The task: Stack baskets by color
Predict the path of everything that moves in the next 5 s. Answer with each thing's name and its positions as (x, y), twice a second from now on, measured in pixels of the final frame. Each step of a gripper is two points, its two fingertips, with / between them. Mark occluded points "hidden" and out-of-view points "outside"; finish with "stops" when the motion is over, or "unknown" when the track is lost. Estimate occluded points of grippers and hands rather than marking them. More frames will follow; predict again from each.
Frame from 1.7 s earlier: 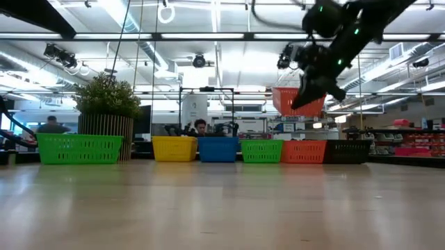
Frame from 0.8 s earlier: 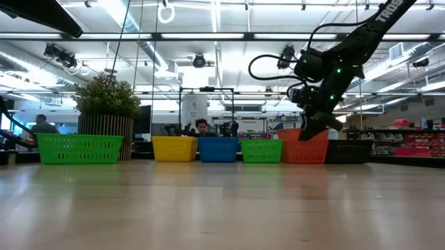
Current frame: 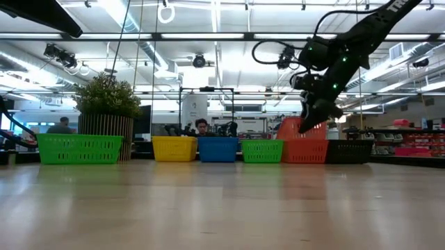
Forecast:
orange plastic basket: (301, 133) (301, 132) (302, 134) (304, 144) (305, 149) stops
green plastic basket: (79, 149) (79, 149) (79, 149) (79, 149) (79, 149) (79, 149) (79, 149) (79, 149) (79, 149) (79, 149) (120, 122)
robot's left gripper: (80, 31)/(80, 31) (80, 31)/(80, 31) (80, 31)/(80, 31) (80, 31)/(80, 31) (80, 31)/(80, 31) (80, 31)/(80, 31) (80, 31)/(80, 30) (92, 49)/(92, 49) (102, 93)/(106, 99) (115, 129)/(123, 135) (121, 147)/(131, 151)
robot's right gripper: (299, 132)/(297, 130) (297, 126)/(294, 121) (296, 124)/(295, 124) (303, 134)/(301, 132) (297, 130)/(295, 129) (301, 135)/(301, 135) (302, 135)/(302, 135) (279, 106)/(279, 106) (300, 81)/(300, 81) (302, 109)/(302, 109) (300, 111)/(300, 111)

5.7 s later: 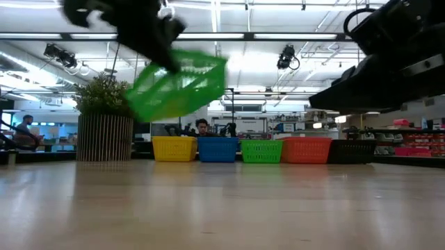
green plastic basket: (178, 85) (261, 89) (260, 113) (259, 121) (262, 128) (262, 138) (263, 143) (263, 148) stops
robot's left gripper: (179, 77)/(177, 77) (261, 92)/(260, 93) (252, 120)/(251, 121) (247, 129)/(245, 131) (248, 135)/(244, 137) (249, 133)/(241, 138) (258, 102)/(252, 107) (249, 119)/(248, 120) (258, 140)/(258, 140) (254, 137)/(254, 138) (230, 88)/(230, 88)
robot's right gripper: (307, 104)/(307, 105) (346, 70)/(346, 70) (355, 67)/(354, 67) (350, 68)/(349, 68) (348, 61)/(347, 62) (348, 61)/(347, 61) (349, 62)/(348, 62) (349, 63)/(348, 63) (349, 63)/(348, 64) (349, 63)/(348, 64) (352, 69)/(352, 70)

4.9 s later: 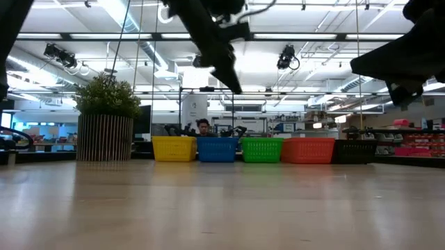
robot's left gripper: (240, 94)/(240, 94) (201, 89)/(201, 89) (154, 65)/(154, 65) (133, 74)/(133, 73) (131, 76)/(131, 76) (129, 77)/(128, 77) (113, 58)/(113, 58) (116, 57)/(116, 57) (115, 60)/(114, 60) (114, 65)/(113, 65) (115, 64)/(115, 64)
robot's right gripper: (348, 67)/(348, 68) (331, 85)/(331, 85) (314, 71)/(314, 71) (320, 81)/(320, 81) (343, 91)/(343, 91) (350, 78)/(350, 78) (351, 78)/(351, 78) (351, 78)/(351, 78) (348, 64)/(348, 64) (359, 51)/(359, 51) (356, 52)/(355, 53)

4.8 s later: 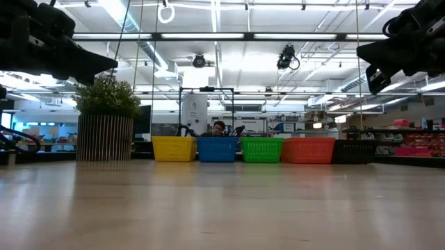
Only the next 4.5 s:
robot's left gripper: (115, 65)/(114, 65) (111, 59)/(110, 58) (98, 40)/(97, 40) stops

